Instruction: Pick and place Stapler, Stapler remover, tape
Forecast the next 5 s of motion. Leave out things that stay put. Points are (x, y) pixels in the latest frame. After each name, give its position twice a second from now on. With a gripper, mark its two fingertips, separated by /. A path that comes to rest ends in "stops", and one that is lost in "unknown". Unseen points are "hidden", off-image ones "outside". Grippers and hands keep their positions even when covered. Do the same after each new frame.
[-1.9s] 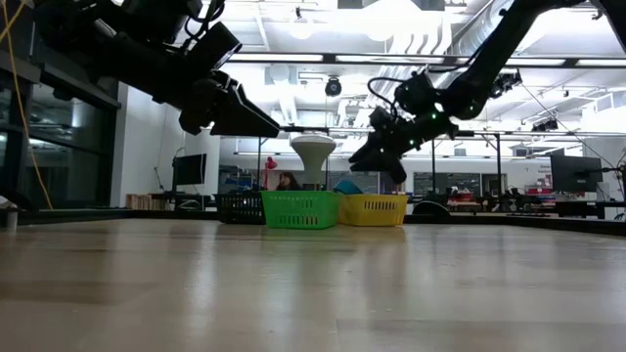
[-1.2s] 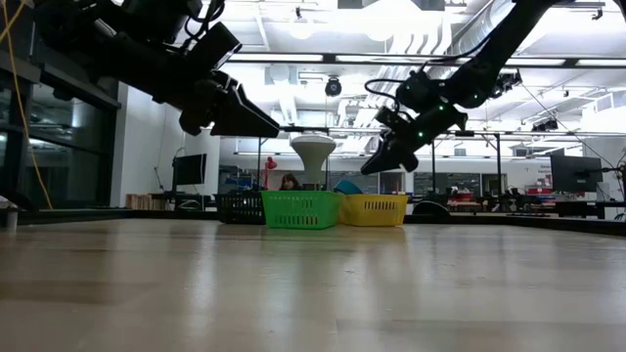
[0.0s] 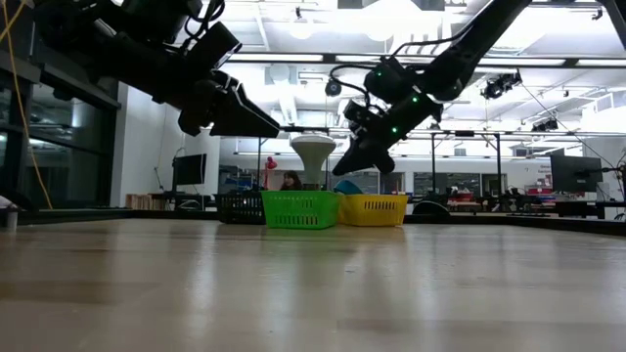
yellow plastic basket: (372, 209) (372, 209) (376, 210) (380, 210) (384, 210) stops
teal stapler: (353, 195) (353, 195) (357, 196) (361, 197) (365, 197) (366, 197) (366, 197) (367, 197) (367, 197) (367, 197) hidden
robot's right gripper: (334, 171)/(334, 171) (337, 175)/(337, 175) (350, 182)/(350, 182) (353, 180)/(353, 180) (356, 182)/(356, 182) (361, 174)/(361, 174) (370, 177)/(370, 177) (379, 180)/(379, 180) (378, 192)/(378, 192) stops

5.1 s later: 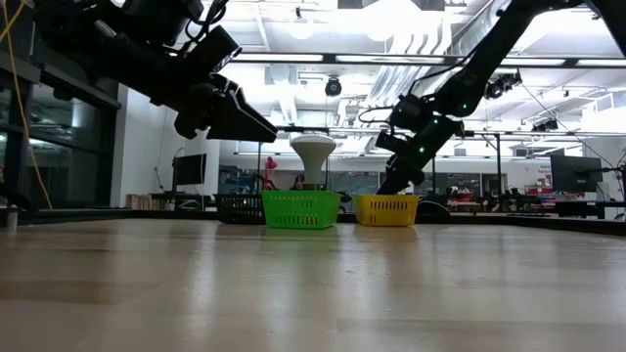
robot's left gripper: (276, 131)/(275, 137) (276, 131)/(275, 137) (274, 132)/(274, 138) (255, 115)/(257, 123) (228, 132)/(229, 139) (210, 125)/(211, 132) (197, 125)/(196, 133) (178, 127)/(175, 134) (172, 118)/(168, 126) stops
robot's right gripper: (377, 199)/(377, 199) (374, 202)/(374, 202) (383, 186)/(383, 186) (393, 153)/(393, 153) (422, 140)/(422, 140) (430, 118)/(430, 118) (456, 123)/(456, 123) (465, 121)/(465, 121) (483, 143)/(483, 143) (496, 126)/(496, 126) (498, 126)/(498, 126)

